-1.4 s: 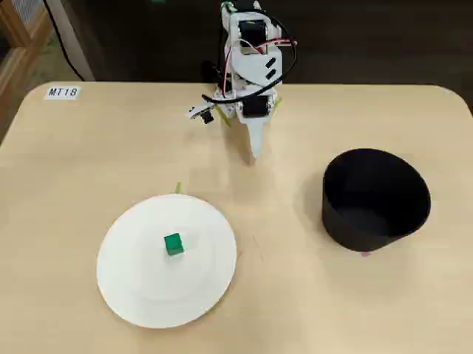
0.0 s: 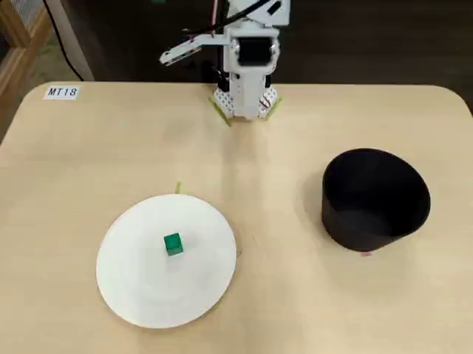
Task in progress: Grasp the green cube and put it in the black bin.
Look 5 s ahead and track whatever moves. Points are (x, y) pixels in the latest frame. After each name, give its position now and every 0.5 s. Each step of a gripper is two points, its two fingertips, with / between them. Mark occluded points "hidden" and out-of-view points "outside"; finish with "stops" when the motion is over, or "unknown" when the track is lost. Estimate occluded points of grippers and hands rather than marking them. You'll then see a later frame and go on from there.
green cube: (174, 244) (174, 244) (174, 244) (174, 244) (174, 244) (173, 244) (203, 229) (335, 171) (376, 153) (383, 178) (378, 203)
white robot gripper: (250, 119)/(250, 115) (221, 168)/(221, 162) (192, 218)/(193, 210) (173, 253)/(177, 233) (171, 259)/(179, 225) (173, 256)/(178, 232) (204, 240)/(205, 223) (344, 185)/(333, 166) (386, 165)/(371, 149) (381, 177)/(366, 162) (315, 138)/(308, 129)

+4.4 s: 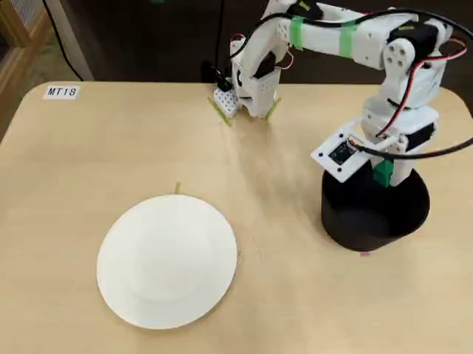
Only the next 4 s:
green cube: (384, 173) (379, 198) (375, 222) stops
white robot gripper: (394, 185)/(378, 169) (329, 146)/(319, 135) (263, 107)/(261, 102) (256, 144)/(255, 139) (251, 154)/(251, 149) stops

